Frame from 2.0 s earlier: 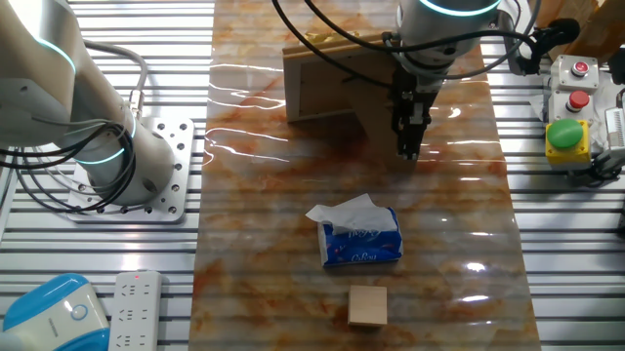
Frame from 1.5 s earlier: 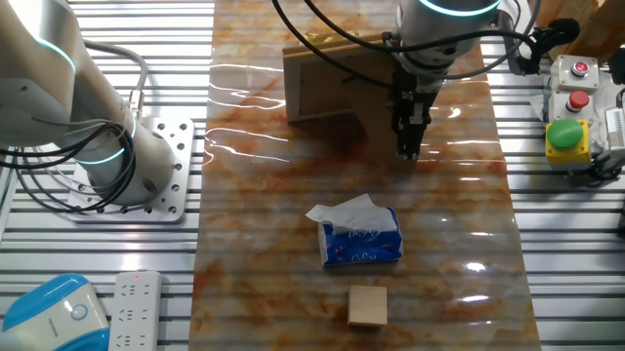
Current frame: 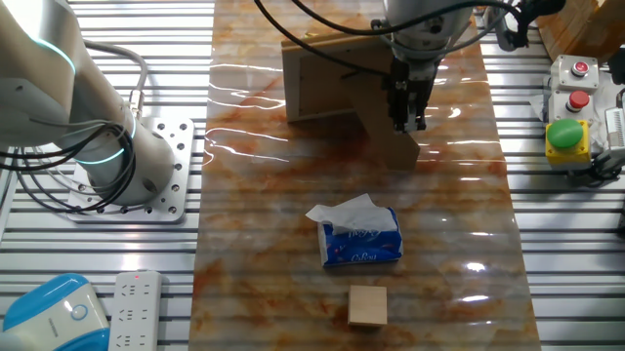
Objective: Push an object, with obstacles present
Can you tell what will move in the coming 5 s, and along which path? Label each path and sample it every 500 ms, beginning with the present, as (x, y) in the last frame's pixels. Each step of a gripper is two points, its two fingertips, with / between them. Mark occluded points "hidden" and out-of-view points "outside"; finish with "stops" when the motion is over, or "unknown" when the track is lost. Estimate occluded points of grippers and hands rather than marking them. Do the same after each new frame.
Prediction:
gripper: (398, 131)/(398, 133) (399, 131)/(399, 133) (398, 131)/(399, 132) (398, 131)/(399, 133) (399, 133)/(399, 134) (408, 182)/(408, 182) (414, 203)/(414, 203) (410, 204)/(410, 204) (386, 205)/(386, 205) (363, 205)/(363, 205) (351, 204)/(351, 204)

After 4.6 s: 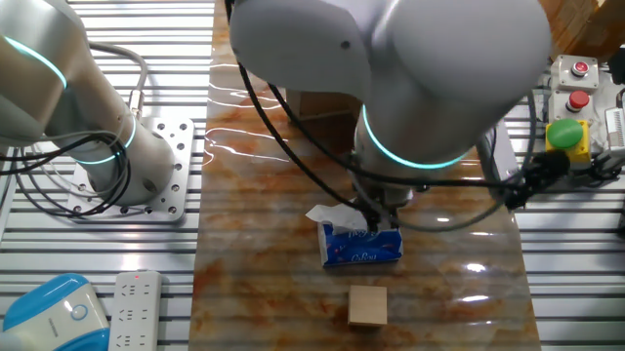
gripper: (363, 206)/(363, 206) (349, 203)/(349, 203) (342, 202)/(342, 202) (326, 197)/(326, 197) (314, 193)/(314, 193) (309, 192)/(309, 192) stops

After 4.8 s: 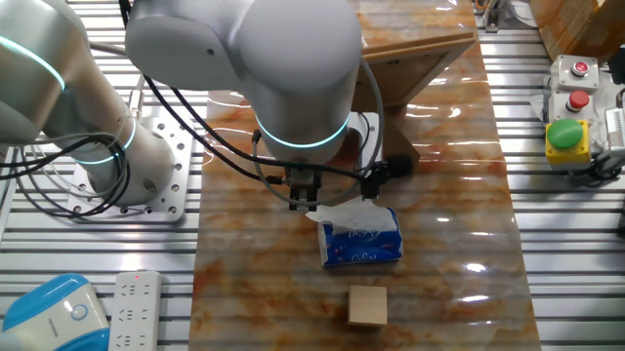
gripper: (305, 192)/(305, 192) (305, 192)/(305, 192) (304, 191)/(304, 191) (303, 194)/(303, 194) (297, 219)/(297, 219) (293, 236)/(293, 236) (288, 258)/(288, 258) (283, 272)/(283, 272) (286, 288)/(286, 288) (294, 303)/(294, 303) (303, 308)/(303, 308)

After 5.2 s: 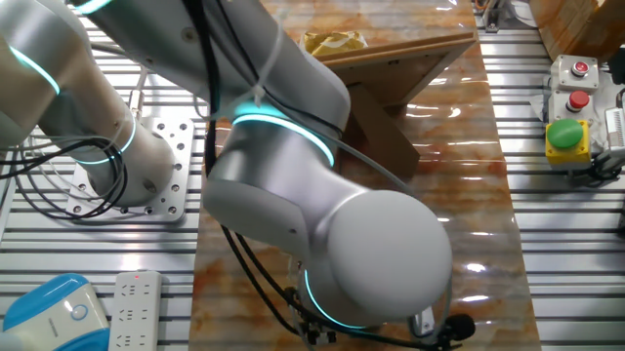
gripper: (306, 309)/(306, 309) (314, 312)/(314, 312) (322, 312)/(322, 312) (329, 313)/(329, 313) (338, 312)/(338, 312) (344, 312)/(344, 312) (352, 311)/(352, 311) (353, 310)/(353, 310) (360, 305)/(360, 305) (367, 302)/(367, 302) (372, 297)/(372, 297)

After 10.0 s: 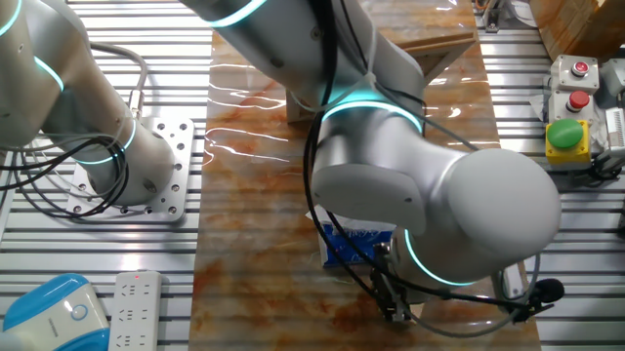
wooden block: (408, 299) (412, 300) (427, 305) hidden hidden hidden hidden hidden hidden hidden hidden
gripper: (376, 294)/(376, 294) (381, 299)/(381, 299) (393, 306)/(393, 306) (410, 315)/(410, 315) (417, 318)/(417, 318) (424, 320)/(424, 320) (423, 320)/(423, 320) (428, 321)/(428, 321) (442, 325)/(442, 325) (452, 326)/(452, 326) (465, 323)/(465, 323)

